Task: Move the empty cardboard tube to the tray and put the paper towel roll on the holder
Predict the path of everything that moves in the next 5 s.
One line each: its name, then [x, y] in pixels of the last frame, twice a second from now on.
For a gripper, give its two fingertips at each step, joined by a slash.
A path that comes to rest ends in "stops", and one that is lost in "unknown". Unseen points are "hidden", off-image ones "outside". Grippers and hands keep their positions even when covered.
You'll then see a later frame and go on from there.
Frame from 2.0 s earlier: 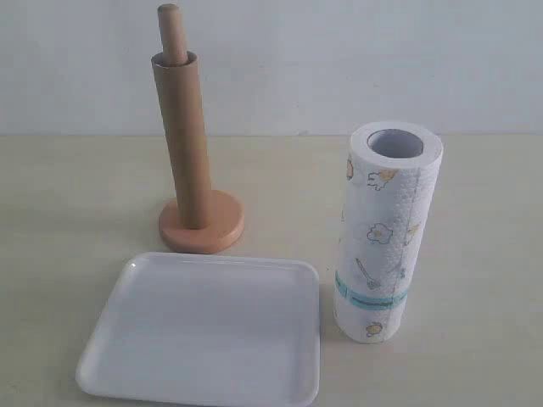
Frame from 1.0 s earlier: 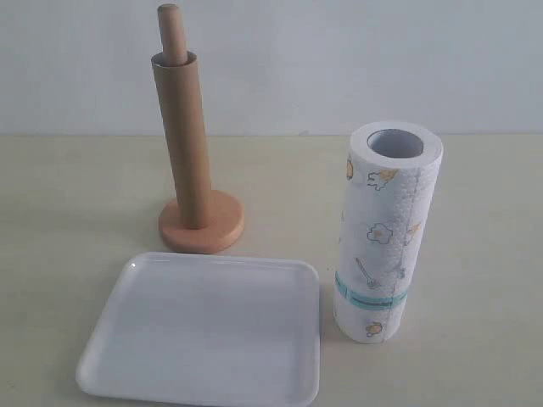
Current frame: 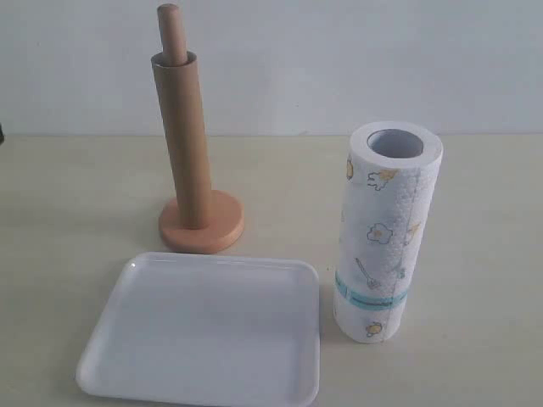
brown cardboard tube: [184, 142] [184, 142] [184, 142] [183, 135] [181, 128] [181, 91] [177, 26] [170, 5] hidden hidden hidden
robot's left gripper: outside [80, 104]/[137, 119] [150, 125]/[196, 142] [165, 119]/[209, 136] [170, 119]/[204, 132] [157, 64]/[194, 78] outside outside outside outside outside

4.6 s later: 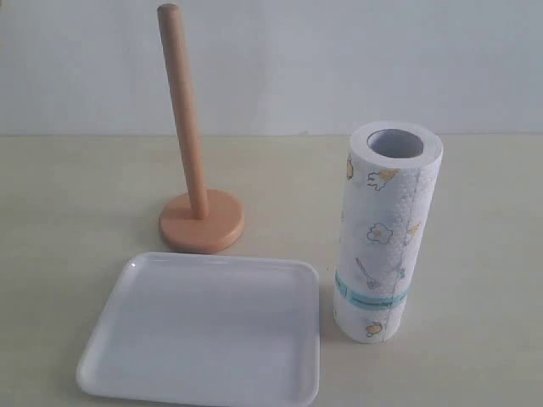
brown cardboard tube: hidden hidden [92, 156] [185, 233] [217, 266] [213, 280] [205, 310] stops
robot's left gripper: outside outside/[17, 18] [92, 123]/[92, 182] [208, 202]/[198, 256] [248, 240]/[238, 291] [244, 257]/[236, 309] [243, 287]/[231, 337] [243, 291]/[229, 341] [242, 291]/[230, 341] [241, 291]/[231, 341] [235, 289]/[224, 349]

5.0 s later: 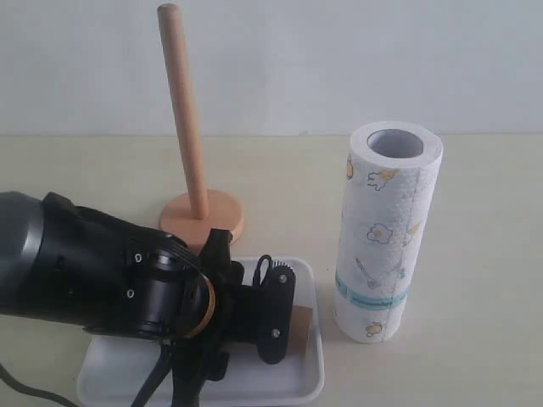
robot's left gripper: [235, 289]/[224, 349] [238, 265]/[228, 326] [200, 224]/[198, 287] [151, 172]/[190, 227] [130, 170]/[195, 192] [35, 167]/[42, 169] [41, 163]/[45, 164] outside outside outside outside

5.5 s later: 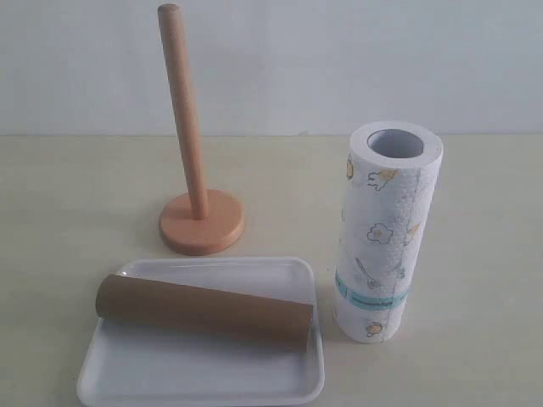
robot's right gripper: outside outside outside outside outside outside [487, 201]/[489, 201] [448, 231]/[451, 230] [400, 269]/[467, 234] [390, 261]/[454, 229] [372, 248]/[430, 224]

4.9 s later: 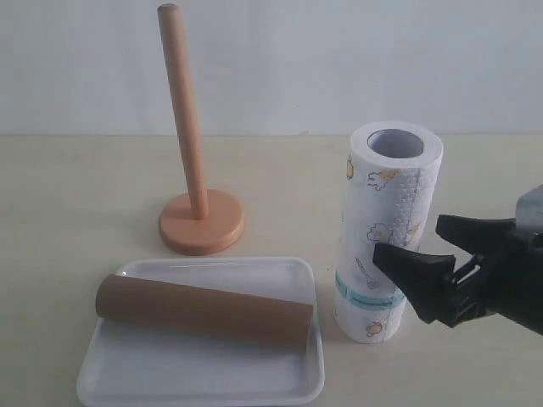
printed paper towel roll: [384, 232] [380, 231] [383, 230] [386, 228] [383, 153] [378, 78] hidden hidden [166, 2] [173, 12] [164, 25]
robot's right gripper: [376, 250]/[435, 224] [333, 249]/[388, 220] [340, 236]/[386, 215] [339, 237]/[385, 215] [331, 204]/[375, 184] [334, 8]/outside outside outside outside outside outside

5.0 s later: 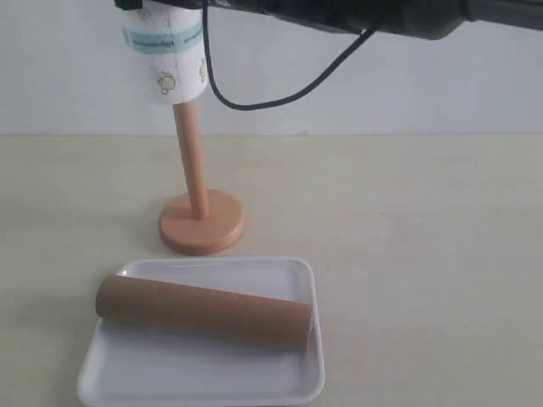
printed paper towel roll: [164, 25] [159, 58] [162, 84] [166, 110] [171, 128] [185, 133] [188, 134] [189, 137] [187, 142] stops
wooden paper towel holder: [193, 153] [187, 153] [183, 153] [178, 153] [177, 153] [185, 153] [187, 153] [191, 153] stops
robot's right gripper: outside [108, 37]/[170, 26] [117, 85]/[175, 72] [122, 113]/[177, 98] [135, 139]/[187, 121] [148, 140]/[199, 127] [152, 141]/[202, 129] [153, 141]/[204, 130] [144, 141]/[210, 131] [138, 98]/[209, 93] [115, 25]/[200, 23]

